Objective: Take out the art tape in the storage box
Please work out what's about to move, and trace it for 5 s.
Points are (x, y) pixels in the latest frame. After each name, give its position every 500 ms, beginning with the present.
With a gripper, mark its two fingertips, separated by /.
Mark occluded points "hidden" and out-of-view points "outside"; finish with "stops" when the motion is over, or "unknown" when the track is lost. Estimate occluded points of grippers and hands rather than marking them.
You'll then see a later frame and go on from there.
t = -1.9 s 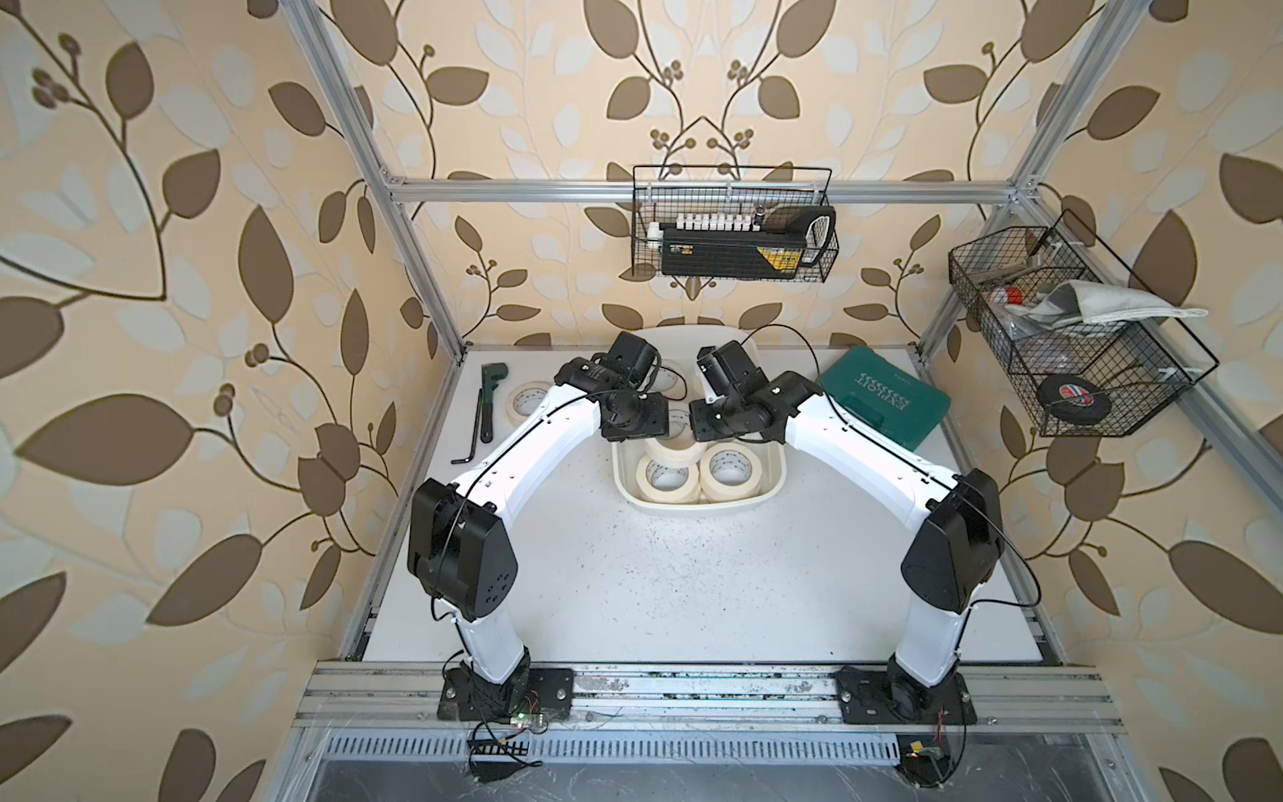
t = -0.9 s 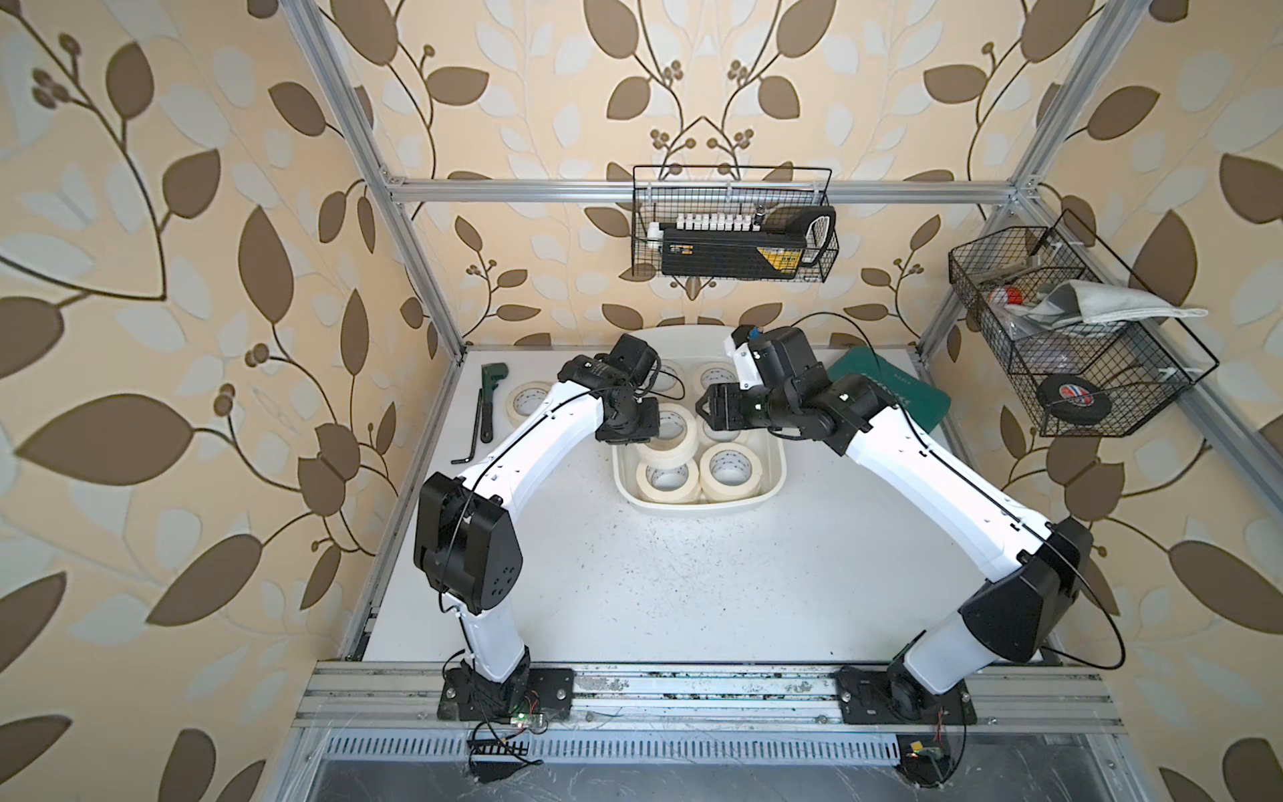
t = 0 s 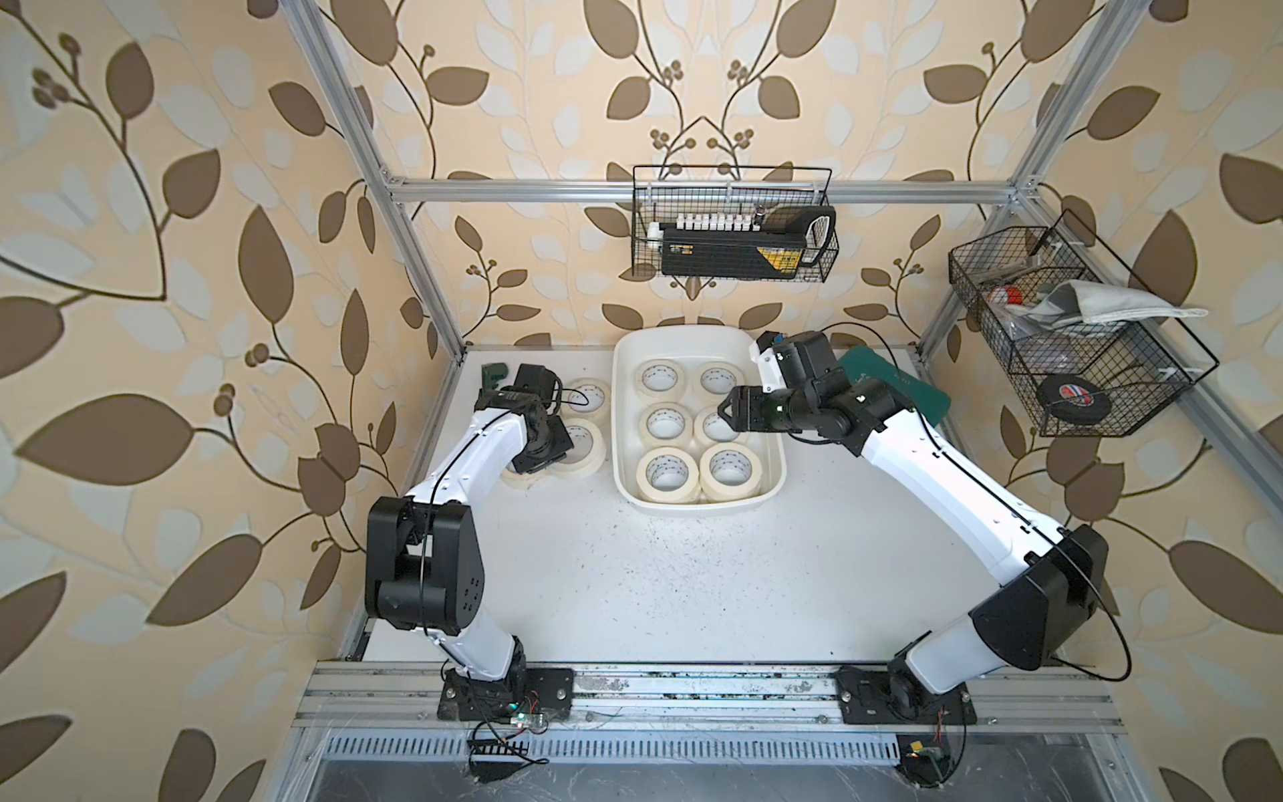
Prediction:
cream masking tape roll: (668, 473) (668, 473) (668, 473) (668, 473) (668, 473) (668, 473) (668, 473) (668, 473) (668, 473) (668, 460) (668, 438)
robot's left gripper: (547, 461)/(556, 456) (553, 472)/(562, 468) (556, 472)/(565, 468) (554, 468)/(570, 461) (542, 461)/(581, 443) (550, 441)/(595, 418) (561, 434)/(604, 410) stops
robot's right gripper: (720, 411)/(750, 412) (724, 412)/(754, 414) (723, 416)/(753, 418) (723, 422)/(753, 423) (724, 434)/(754, 435) (694, 451)/(724, 446) (665, 462)/(692, 449) (660, 468)/(684, 449) (664, 464)/(684, 445) (669, 462)/(675, 456) (677, 435)/(684, 430)

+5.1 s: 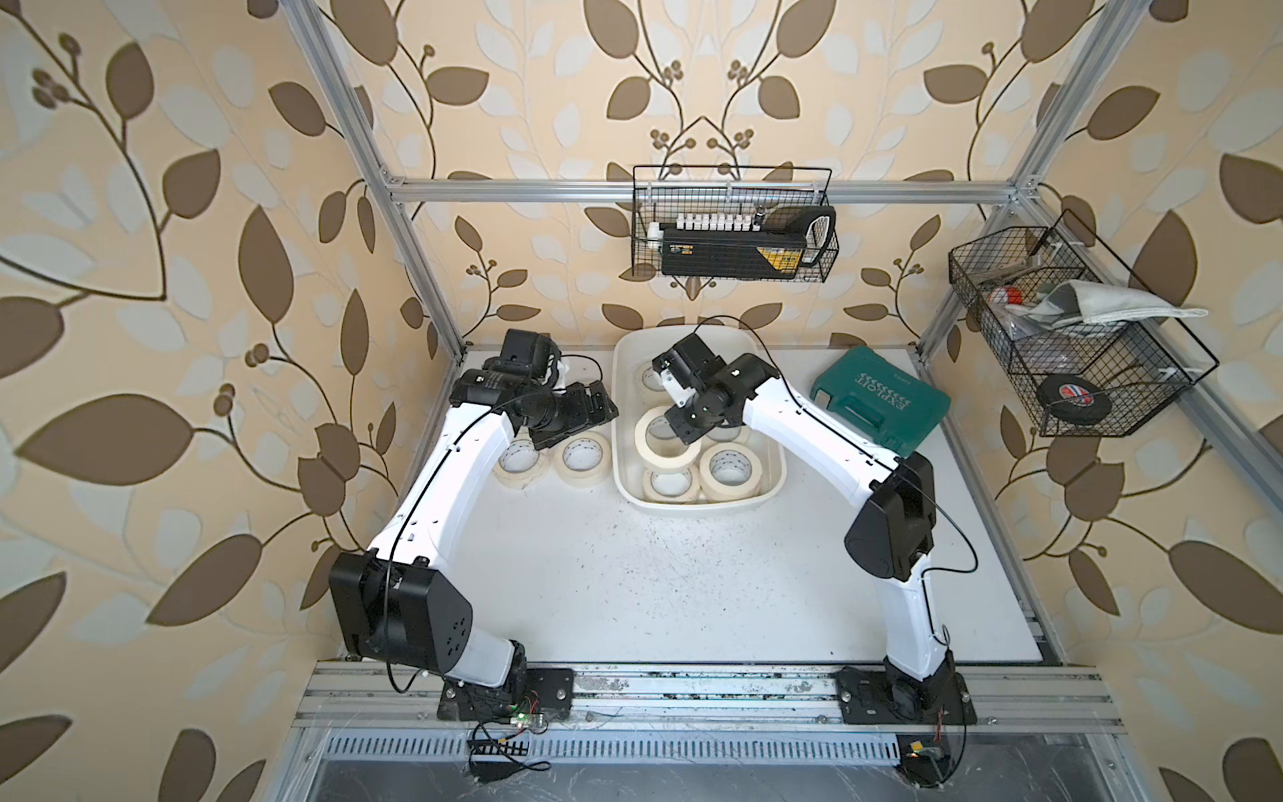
cream masking tape roll: (668, 435) (696, 431) (698, 435) (695, 438) (690, 443) (658, 452) (593, 481) (544, 526) (524, 535) (517, 533) (511, 533)
robot's left gripper: (572, 432)/(617, 413) (612, 422)/(661, 417) (643, 431)/(687, 429) (663, 437)/(680, 435) (663, 445)/(674, 444) (637, 454)/(648, 453) (559, 497)/(571, 493) (513, 556)/(523, 549) (499, 563)/(506, 555) (495, 563)/(502, 553) (480, 569)/(497, 540)
robot's right gripper: (682, 426)/(689, 421) (718, 425)/(726, 422) (718, 428)/(727, 426) (716, 432)/(725, 431) (711, 415)/(735, 411) (715, 408)/(742, 404) (718, 405)/(745, 402) (723, 412)/(750, 410) (735, 418)/(761, 417) stops

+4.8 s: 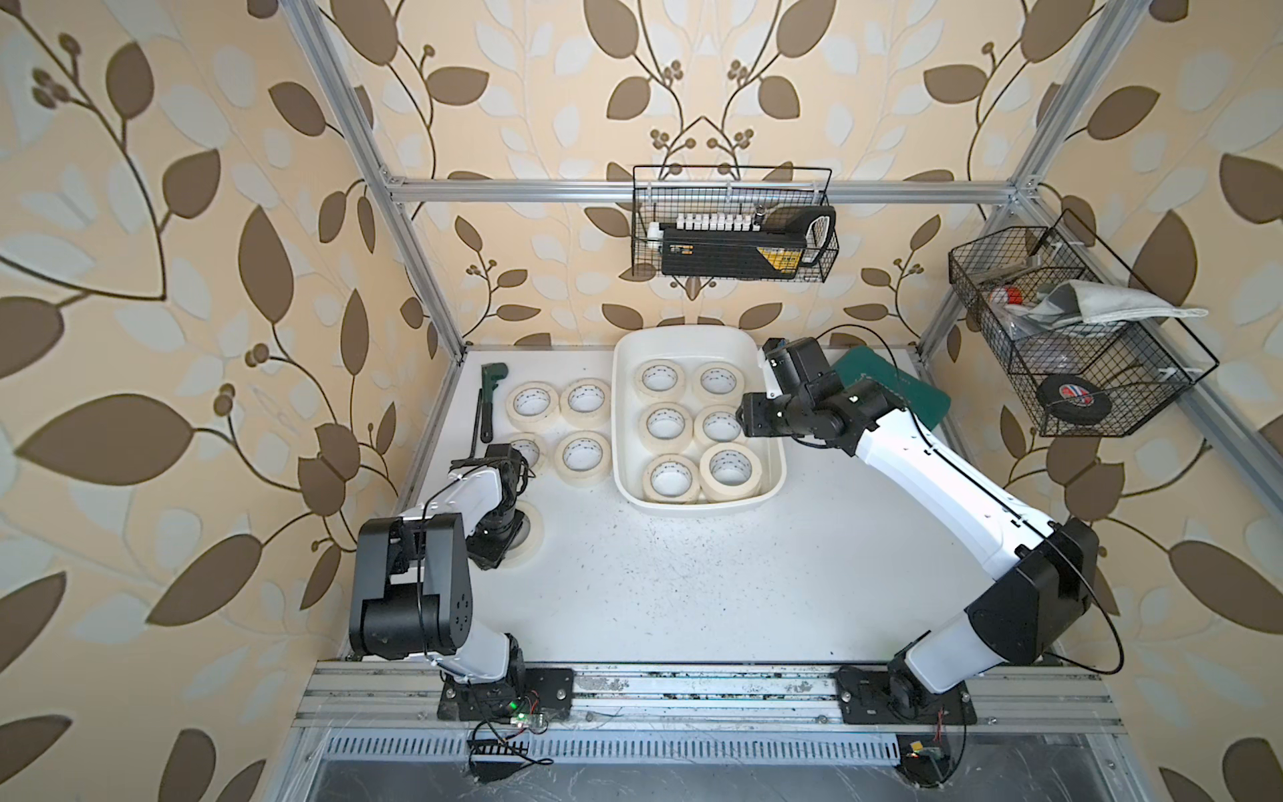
cream masking tape roll: (730, 469) (730, 469) (730, 469) (730, 469) (730, 469) (730, 469) (731, 461) (724, 445) (719, 440) stops
robot's left gripper: (483, 568)/(497, 547) (468, 515)/(494, 482) (501, 482)/(545, 451) (544, 475)/(593, 452) (554, 476)/(602, 455) (558, 476)/(606, 455) (565, 474)/(613, 454) (598, 453)/(649, 441) (645, 442)/(697, 441) (660, 441)/(708, 442) (671, 442)/(698, 444)
robot's right gripper: (738, 416)/(764, 416) (739, 416)/(765, 416) (738, 418)/(766, 415) (740, 440)/(769, 434) (736, 456)/(762, 451) (741, 464)/(756, 461) (749, 457)/(755, 456) (745, 437)/(753, 436) stops

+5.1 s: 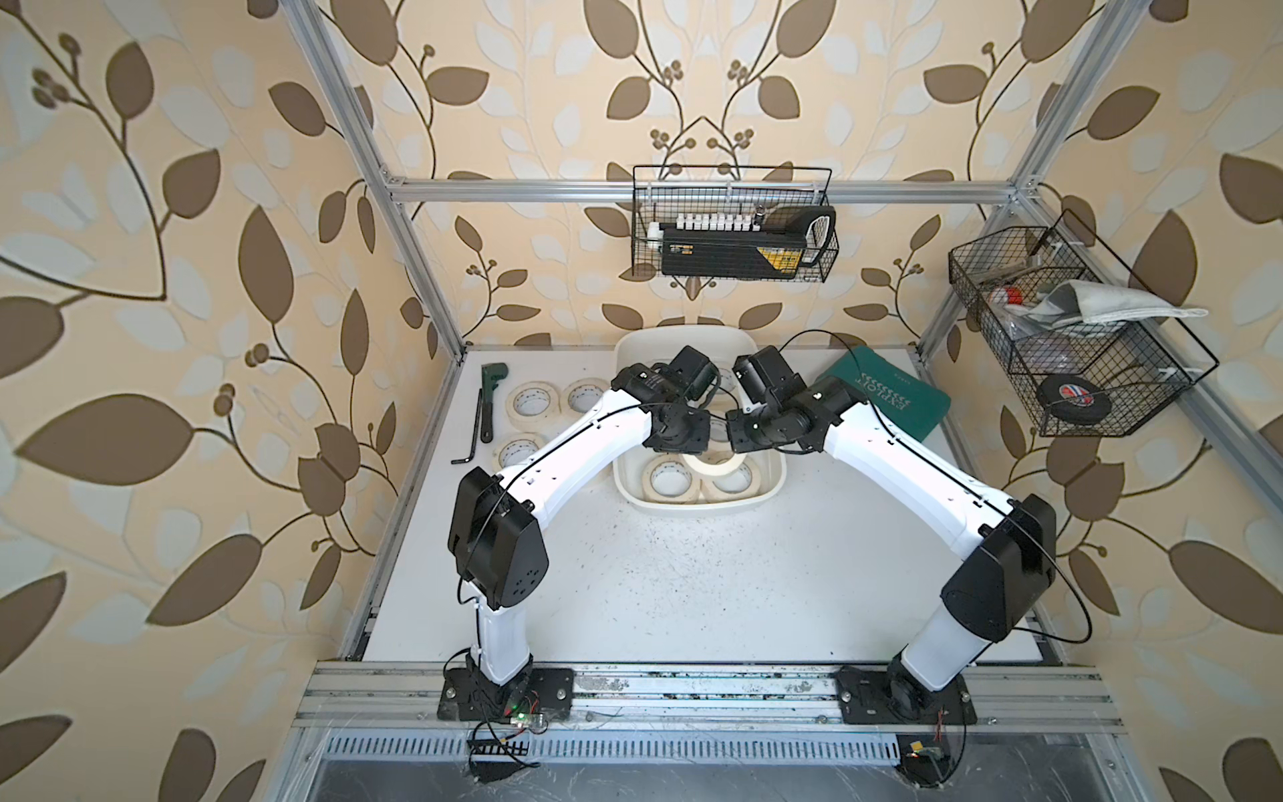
cream masking tape roll: (712, 443) (708, 447) (691, 457) (638, 485) (589, 519) (582, 538) stops
robot's left gripper: (677, 443)/(696, 444) (678, 445)/(689, 446) (668, 456)/(679, 457) (603, 489)/(615, 489) (553, 541)/(565, 537) (553, 557)/(563, 551) (554, 563)/(564, 557) (548, 562)/(558, 556) (551, 558)/(561, 552) (546, 548)/(566, 537) (529, 516)/(579, 494)
robot's right gripper: (735, 435)/(742, 434) (724, 434)/(745, 430) (724, 412)/(751, 408) (727, 412)/(755, 409) (724, 416)/(751, 413) (723, 417)/(750, 414) (721, 420)/(748, 418) (720, 424)/(747, 422) (718, 427)/(745, 425) stops

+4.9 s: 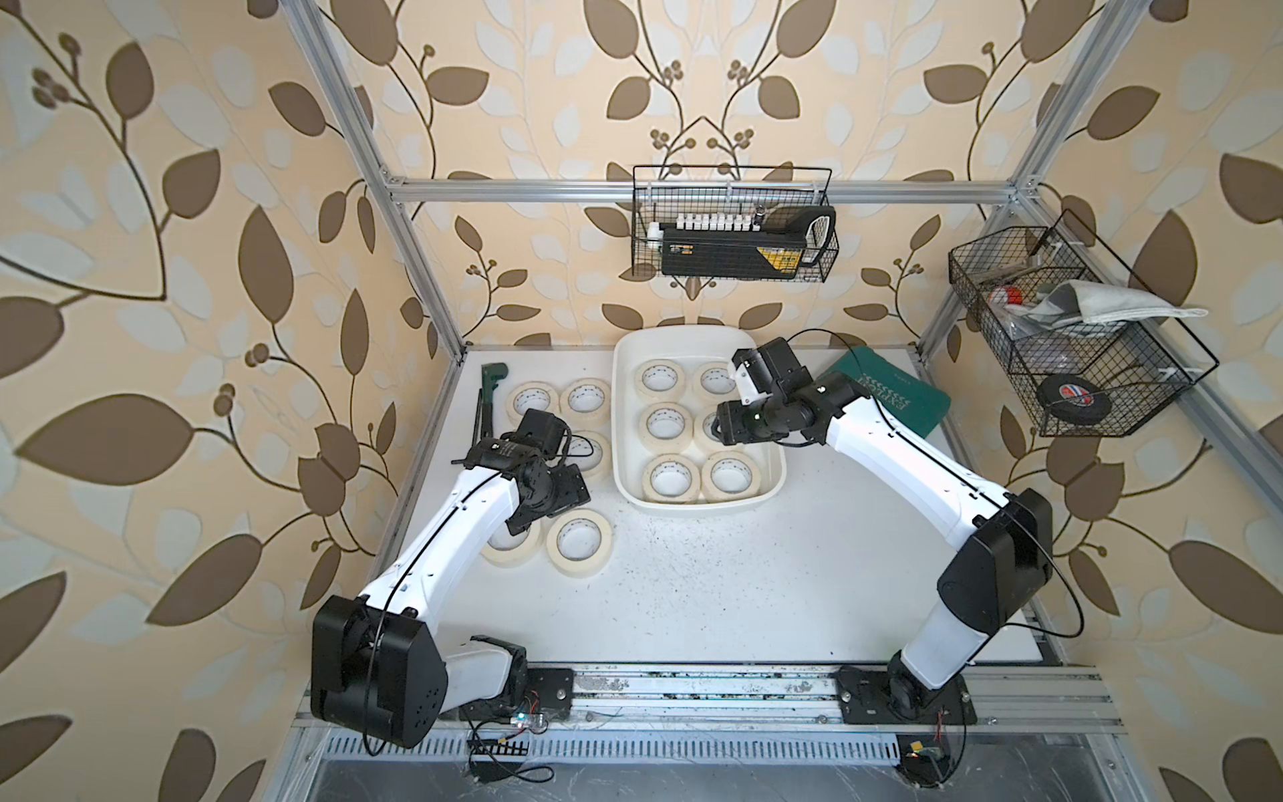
robot's left gripper: (531, 520)/(578, 498) (526, 503)/(579, 482) (533, 503)/(586, 485) (539, 503)/(591, 485) (540, 503)/(592, 486) (542, 503)/(593, 486) (551, 498)/(601, 481) (566, 471)/(617, 456) (617, 451)/(668, 445) (637, 444)/(686, 438) (661, 438)/(686, 435)
robot's right gripper: (713, 430)/(740, 428) (702, 418)/(728, 415) (716, 418)/(741, 411) (723, 420)/(746, 413) (724, 421)/(746, 413) (731, 421)/(741, 418) (739, 417)/(744, 415) (756, 389)/(762, 387) (734, 423)/(741, 421) (721, 431)/(728, 429) (720, 433)/(727, 431)

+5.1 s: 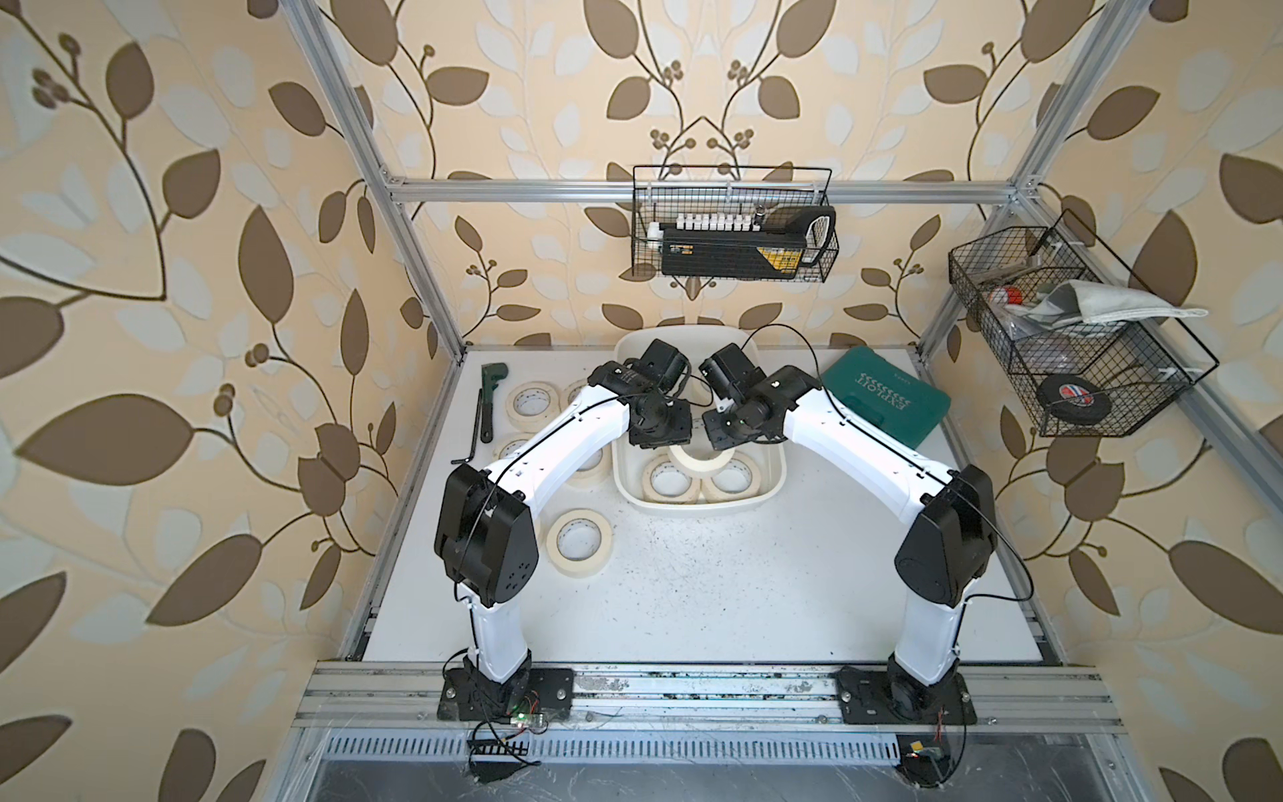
cream masking tape roll: (702, 439) (696, 443) (688, 457) (694, 517) (675, 556) (665, 561) (657, 559) stops
robot's left gripper: (665, 438)/(685, 436) (667, 444)/(679, 443) (660, 460)/(671, 460) (666, 514)/(677, 516) (646, 552)/(657, 555) (631, 554)/(642, 557) (622, 551)/(633, 553) (615, 547)/(632, 550) (605, 522)/(647, 528) (588, 495)/(639, 497) (580, 489)/(632, 489)
robot's right gripper: (720, 433)/(727, 431) (710, 428)/(729, 423) (704, 414)/(731, 408) (726, 403)/(753, 401) (722, 408)/(749, 407) (717, 415)/(744, 413) (716, 420)/(743, 418) (716, 423)/(742, 422) (714, 426)/(740, 425) (696, 424)/(721, 425) (677, 423)/(700, 426)

